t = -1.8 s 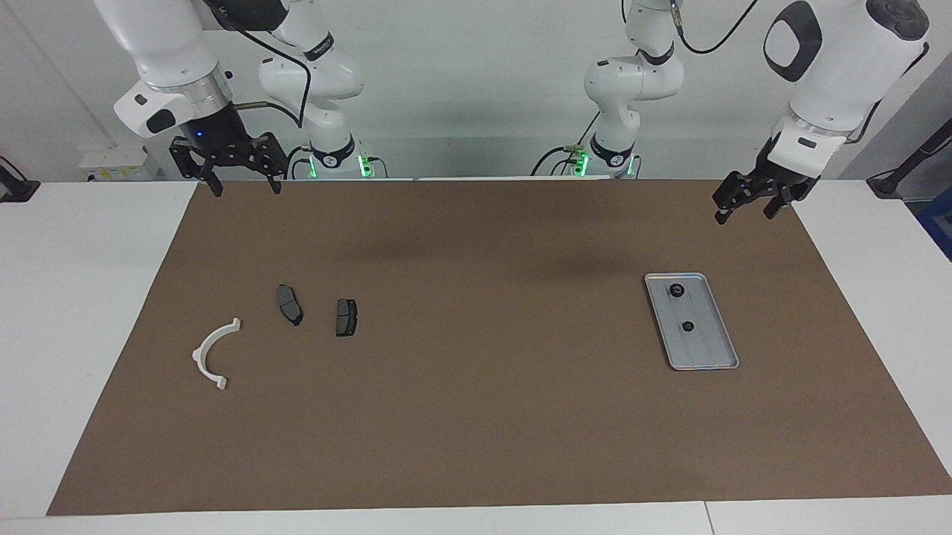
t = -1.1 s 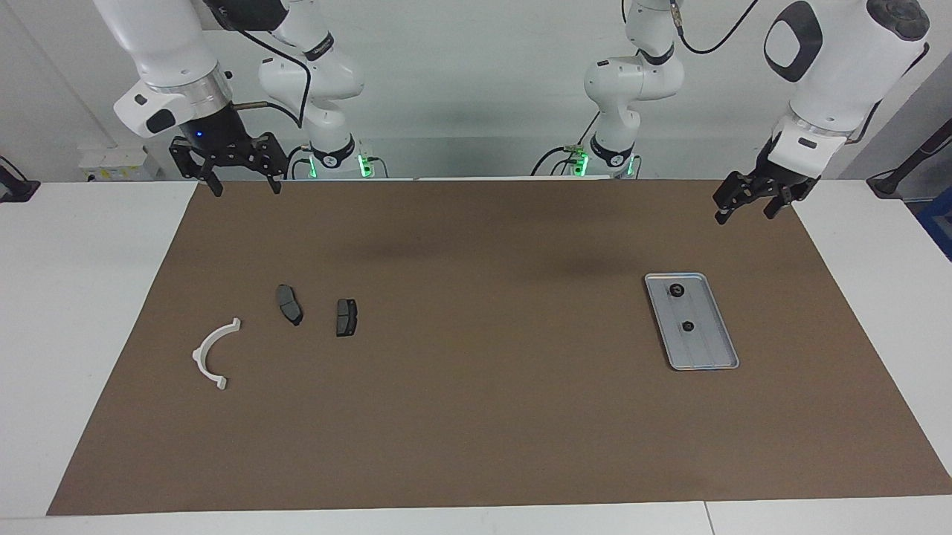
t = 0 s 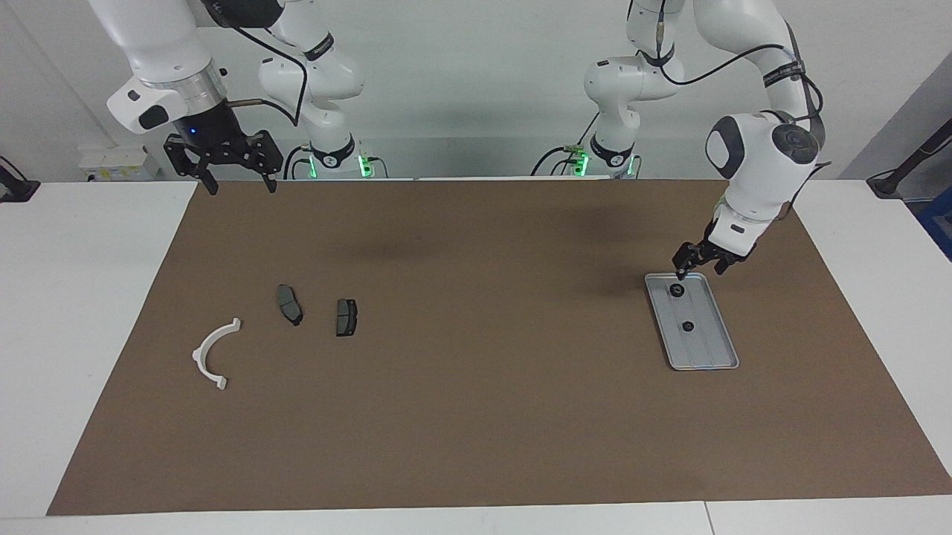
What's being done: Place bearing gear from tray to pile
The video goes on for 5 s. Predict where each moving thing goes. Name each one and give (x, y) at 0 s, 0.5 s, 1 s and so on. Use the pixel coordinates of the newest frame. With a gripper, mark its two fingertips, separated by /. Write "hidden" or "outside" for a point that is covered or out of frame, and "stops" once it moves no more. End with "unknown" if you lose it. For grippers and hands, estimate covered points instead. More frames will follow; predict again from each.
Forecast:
larger black bearing gear: (677, 290) (677, 290) (677, 290) (677, 290) (676, 290) (668, 290) (625, 291) (539, 297) (503, 309) stops
robot's left gripper: (683, 277)/(719, 271) (674, 288)/(696, 285) (672, 291)/(690, 289) (671, 291)/(690, 289) (670, 294)/(687, 292) (672, 294)/(685, 292) (616, 295)/(630, 290) (519, 306)/(532, 300) (500, 316)/(513, 311) (495, 314)/(510, 307) (528, 317)/(561, 299)
robot's right gripper: (216, 191)/(271, 189) (220, 182)/(275, 178) (219, 183)/(275, 177) (220, 184)/(277, 176) (222, 186)/(280, 176) (287, 193)/(341, 187) (333, 227)/(381, 227) (344, 258)/(389, 261) (346, 258)/(392, 261) (347, 257)/(392, 262) (358, 254)/(401, 262)

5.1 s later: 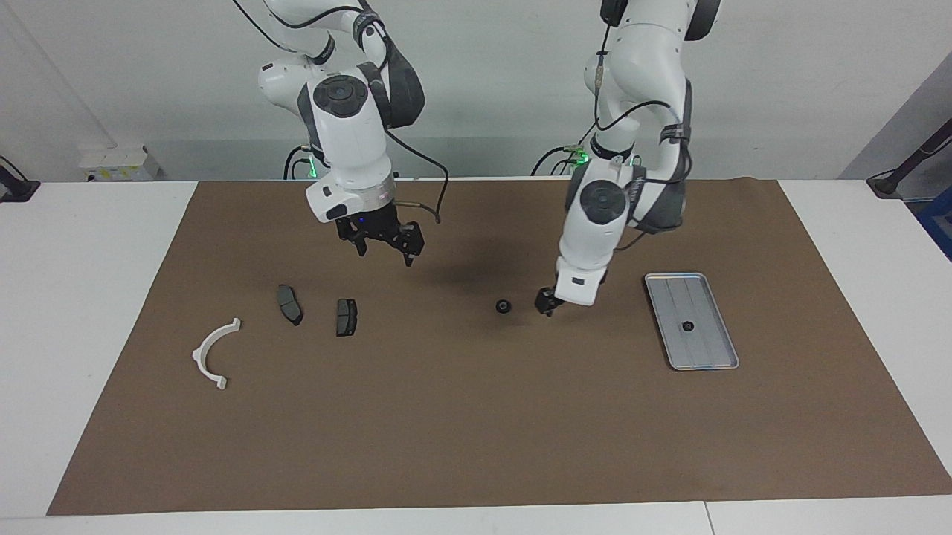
robot's left gripper: (548, 315)/(582, 297) (663, 305)/(699, 295) (678, 321)/(702, 316) (685, 328)/(704, 324) (684, 328)/(703, 324) (681, 330)/(699, 326) (687, 327)/(696, 325) (699, 314)/(708, 312) (697, 314)/(705, 311) stops
robot's right gripper: (365, 254)/(407, 263) (424, 265)/(462, 279) (476, 283)/(510, 301) (485, 294)/(518, 313) (484, 296)/(517, 315) (487, 295)/(520, 314) (490, 296)/(520, 313) (493, 298)/(517, 312) (488, 302)/(512, 316) stops

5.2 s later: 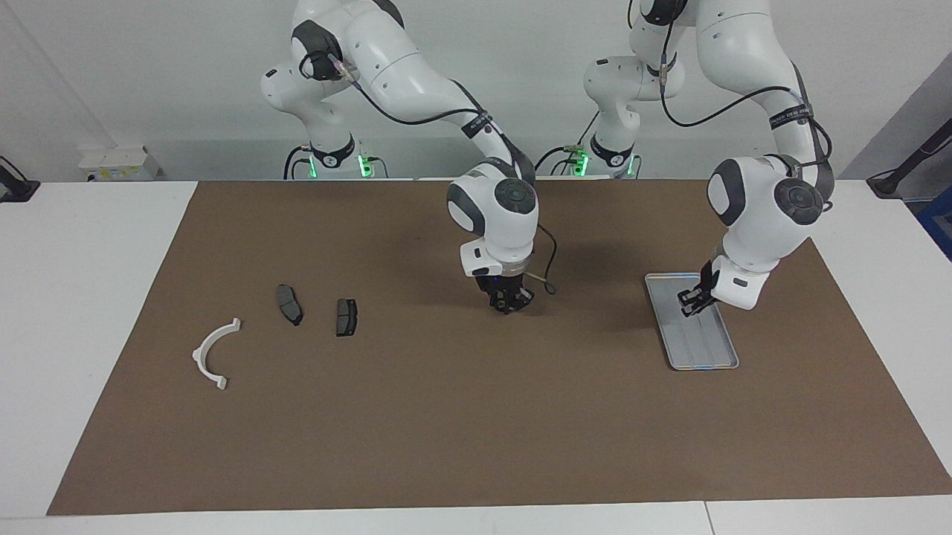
larger black bearing gear: (504, 306) (494, 309) (449, 333) (390, 357) (327, 383) stops
smaller black bearing gear: (687, 311) (661, 311) (614, 307) (559, 307) (511, 310) stops
robot's left gripper: (688, 314)/(697, 311) (662, 314)/(671, 310) (598, 309)/(606, 304) (515, 311)/(523, 307) (512, 315)/(520, 310) (510, 314)/(518, 309) (535, 317)/(566, 295) (686, 260)/(721, 241) (719, 233)/(756, 217) stops
robot's right gripper: (495, 305)/(507, 312) (483, 307)/(496, 314) (421, 341)/(436, 347) (356, 368)/(372, 370) (310, 391)/(327, 391) (312, 392)/(328, 393) (301, 389)/(345, 389) (355, 347)/(398, 355) (439, 300)/(477, 316) (482, 282)/(517, 299) (489, 286)/(523, 303)

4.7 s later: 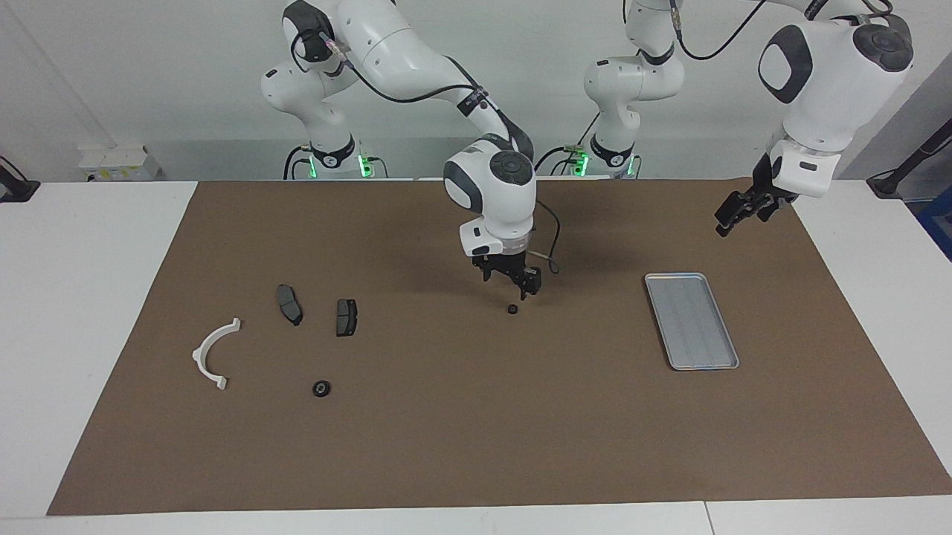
smaller black bearing gear: (513, 309) (513, 309) (513, 309) (513, 309) (512, 308) (508, 308) (496, 310) (455, 310) (362, 302) (291, 327) (282, 368)
robot's left gripper: (725, 232)/(762, 218) (724, 232)/(762, 218) (726, 232)/(763, 217) (724, 232)/(762, 218) (724, 232)/(762, 218) (724, 232)/(762, 218) (724, 232)/(761, 218) (725, 228)/(764, 215) (725, 210)/(765, 197) stops
robot's right gripper: (489, 281)/(523, 298) (491, 287)/(524, 304) (490, 290)/(522, 307) (492, 294)/(522, 310) (497, 300)/(517, 311) (503, 305)/(511, 309) (497, 305)/(506, 310) (451, 311)/(461, 316) (359, 283)/(373, 284) (280, 324)/(294, 323) (279, 370)/(291, 369)

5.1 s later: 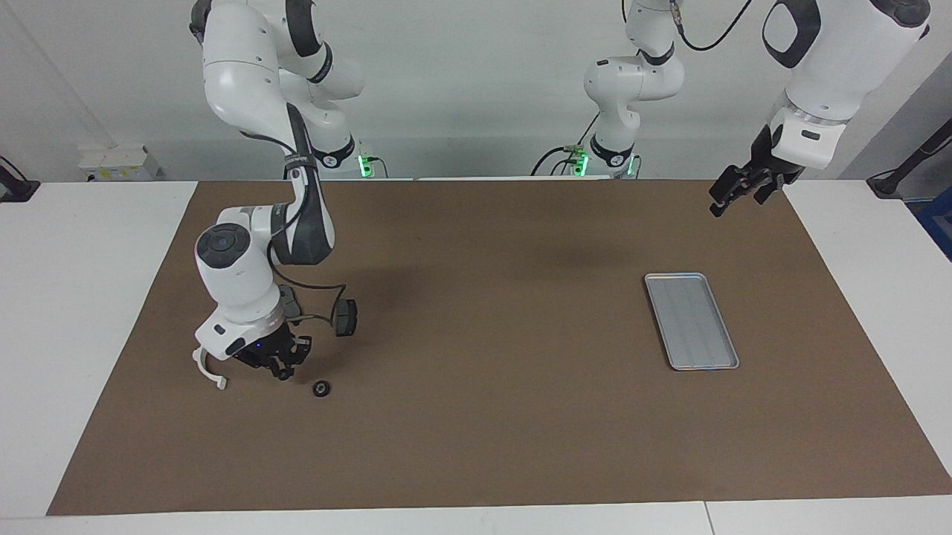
robot's right gripper: (275, 375)/(288, 374) (267, 388)/(279, 387) (263, 389)/(279, 388) (247, 381)/(294, 377) (220, 296)/(275, 293) (206, 226)/(264, 224) (213, 223)/(270, 219) (210, 218)/(267, 215) (215, 219)/(270, 217) (218, 204)/(272, 200) (218, 195)/(272, 192)

